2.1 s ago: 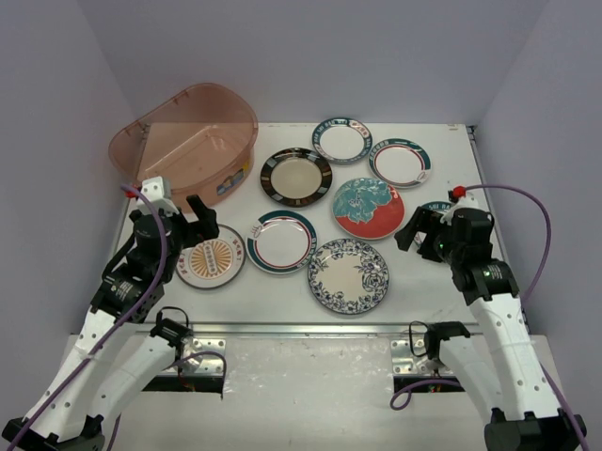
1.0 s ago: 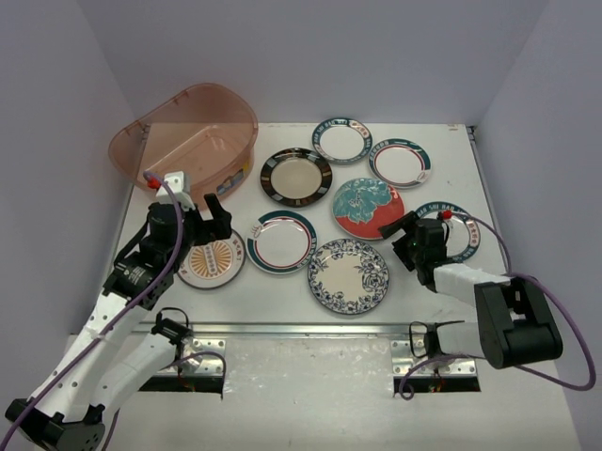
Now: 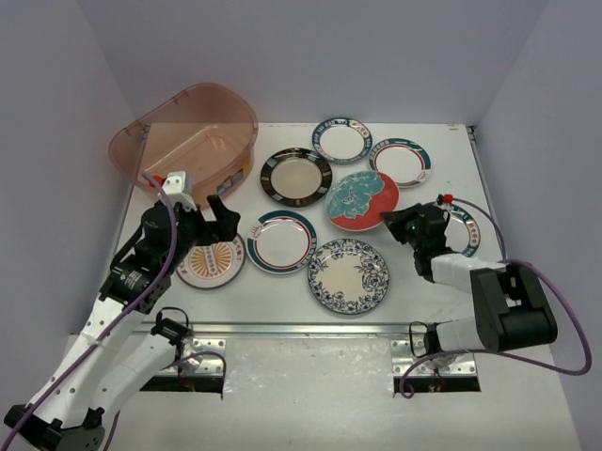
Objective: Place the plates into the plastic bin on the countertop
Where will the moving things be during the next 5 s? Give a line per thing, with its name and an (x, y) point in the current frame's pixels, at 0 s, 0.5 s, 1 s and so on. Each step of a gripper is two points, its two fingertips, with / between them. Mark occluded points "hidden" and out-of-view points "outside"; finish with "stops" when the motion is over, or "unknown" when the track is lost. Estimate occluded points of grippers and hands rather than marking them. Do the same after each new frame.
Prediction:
red and teal flower plate: (362, 200) (350, 184) (328, 181) (269, 154) (189, 117) (192, 143) (200, 146) (203, 155) stops
robot's left gripper: (204, 216)/(237, 215) (247, 203)/(274, 202) (282, 185)/(288, 184) (259, 170)/(259, 170) (155, 117)/(155, 117) (177, 154)/(182, 148) (171, 149)/(189, 127) (167, 137)/(184, 113) (142, 162)/(152, 134) (171, 175)/(186, 160) (197, 177)/(212, 169)
robot's right gripper: (382, 214)/(382, 214) (374, 189)/(374, 189) (353, 188)/(353, 189) (356, 168)/(365, 177) (367, 185)/(388, 193) (369, 190)/(391, 195) (367, 201)/(391, 211) (344, 188)/(364, 202) (325, 166)/(344, 179) (321, 182)/(327, 188) (319, 183)/(319, 183)

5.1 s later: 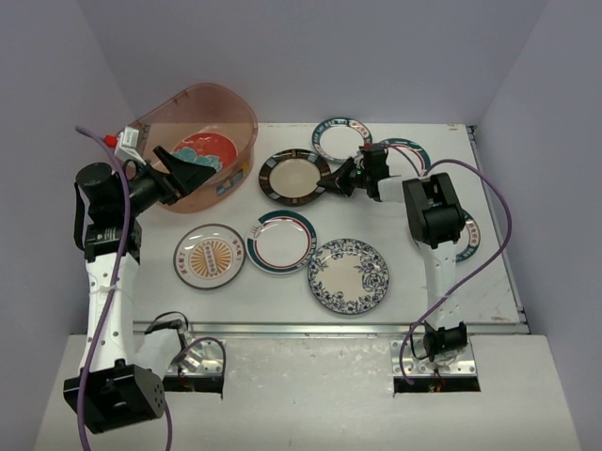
dark-rimmed beige plate: (294, 177) (307, 155) (295, 158) (253, 140) (189, 123) (201, 152) (203, 157) stops
robot's left gripper: (197, 177)/(213, 170) (206, 168)/(222, 160) (263, 141)/(272, 138) (228, 124)/(228, 124) (165, 124)/(165, 123) (174, 152)/(183, 140) (171, 164)/(190, 143) (164, 157)/(186, 139) (159, 146)/(182, 125) (151, 173)/(176, 158) (187, 206)/(216, 199)
robot's right gripper: (319, 182)/(319, 182) (334, 164)/(334, 164) (333, 164)/(333, 164) (346, 156)/(354, 170) (357, 176)/(368, 187) (357, 181)/(367, 190) (356, 185)/(366, 194) (356, 191)/(369, 199) (348, 202)/(366, 208) (372, 255)/(397, 260) (370, 261)/(373, 262)

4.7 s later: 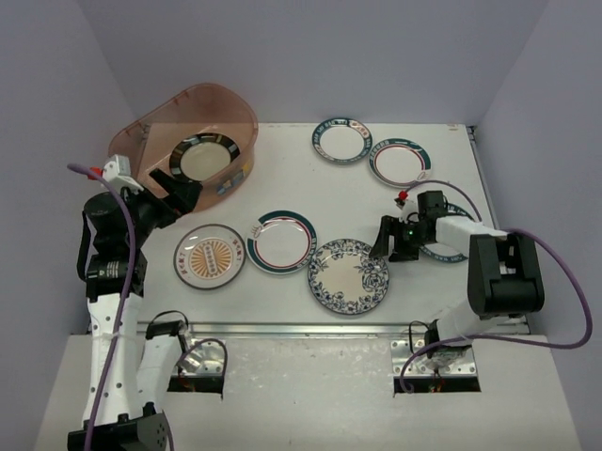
blue floral plate: (348, 276) (340, 274) (354, 257) (344, 218) (336, 210) (342, 207) (342, 199) (338, 192) (272, 152) (203, 129) (201, 153)
robot's left gripper: (172, 197)/(199, 185) (187, 208)/(217, 200) (198, 209)/(225, 201) (248, 208)/(271, 206) (295, 206)/(312, 207) (258, 197)/(287, 193) (283, 193)/(302, 192) (305, 188)/(305, 188) (272, 169)/(272, 169) (164, 133)/(164, 133) (180, 161)/(184, 154)
robot's right gripper: (370, 256)/(388, 259) (371, 264)/(371, 264) (384, 250)/(384, 250) (382, 213)/(382, 213) (369, 203)/(369, 203) (380, 193)/(380, 193) (376, 191)/(376, 191) (373, 180)/(373, 180) (371, 181)/(382, 191) (379, 194)/(397, 201) (375, 205)/(391, 212)

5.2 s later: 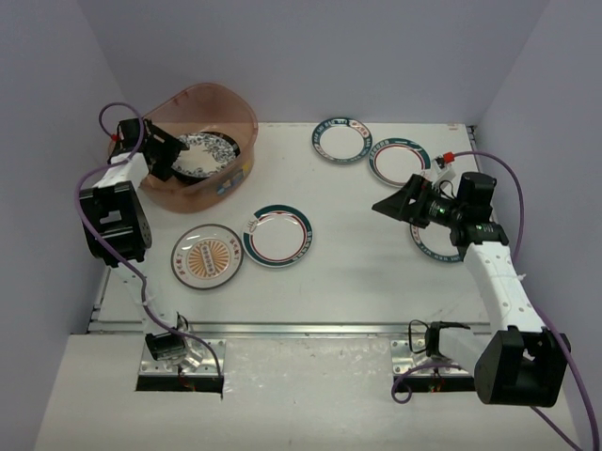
green and red ringed plate: (277, 236) (277, 236) (277, 236) (277, 235) (281, 232) (304, 223) (234, 159) (177, 108) (195, 141) (203, 155) (204, 155)
robot's left gripper: (177, 168)/(187, 150) (177, 176)/(195, 155) (171, 173)/(192, 152) (141, 154)/(167, 132) (196, 204)/(218, 192) (263, 222)/(279, 219) (260, 189)/(260, 189) (166, 124)/(166, 124) (175, 163)/(189, 141) (167, 161)/(185, 138) (149, 145)/(172, 124)
robot's right gripper: (374, 206)/(390, 212) (356, 216)/(375, 219) (334, 221)/(355, 225) (303, 228)/(319, 234) (311, 235)/(311, 235) (333, 217)/(333, 217) (334, 215)/(340, 221) (348, 224)/(356, 231) (348, 228)/(358, 236) (307, 252)/(323, 255) (246, 243)/(265, 246)

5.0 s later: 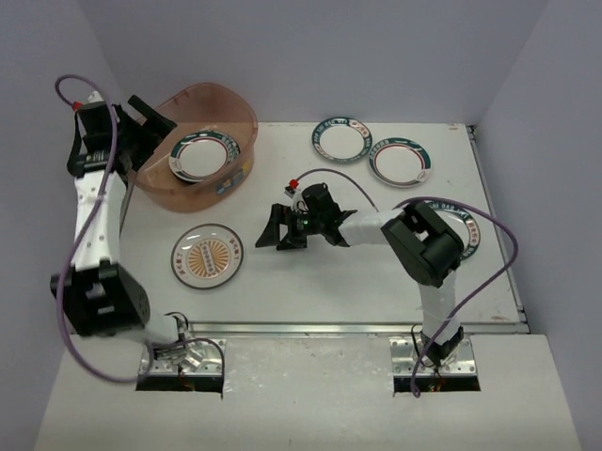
orange sunburst plate: (207, 256) (208, 256) (265, 228) (292, 212) (222, 136) (205, 134) (206, 149) (200, 155) stops
robot's left gripper: (152, 150)/(174, 126) (159, 163)/(184, 152) (205, 181)/(229, 174) (266, 209)/(269, 208) (217, 146)/(217, 146) (189, 144)/(190, 143) (178, 161)/(185, 152) (151, 157)/(168, 132) (178, 177)/(199, 165) (194, 209)/(215, 197) (190, 212)/(212, 199)
robot's right gripper: (257, 245)/(275, 248) (230, 247)/(233, 247) (299, 239)/(299, 239) (321, 207)/(321, 207) (342, 203)/(357, 210) (353, 227)/(375, 233) (353, 229)/(374, 233) (355, 226)/(377, 233) (385, 192)/(403, 214) (422, 168)/(438, 191) (417, 166)/(425, 178)

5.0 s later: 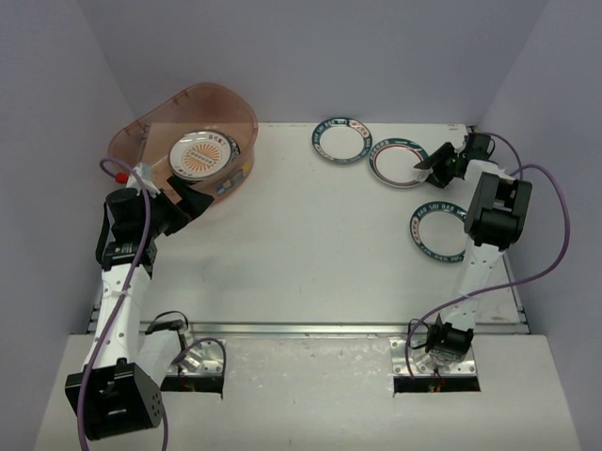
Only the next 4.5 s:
green and red ringed plate: (400, 163) (392, 165) (361, 181) (298, 220) (266, 173) (233, 164) (200, 155) stops
robot's left gripper: (189, 212)/(212, 199) (195, 217)/(217, 204) (237, 211)/(258, 206) (264, 215)/(266, 215) (232, 173)/(232, 173) (165, 135)/(165, 135) (165, 165)/(180, 141) (168, 167)/(185, 144) (171, 160)/(192, 140) (146, 157)/(176, 139)
robot's right gripper: (417, 167)/(423, 177) (420, 183)/(420, 183) (383, 186)/(383, 186) (330, 212)/(330, 212) (326, 213)/(343, 212) (342, 239)/(362, 238) (340, 243)/(359, 241) (340, 244)/(359, 243) (339, 241)/(359, 243) (342, 167)/(360, 183)

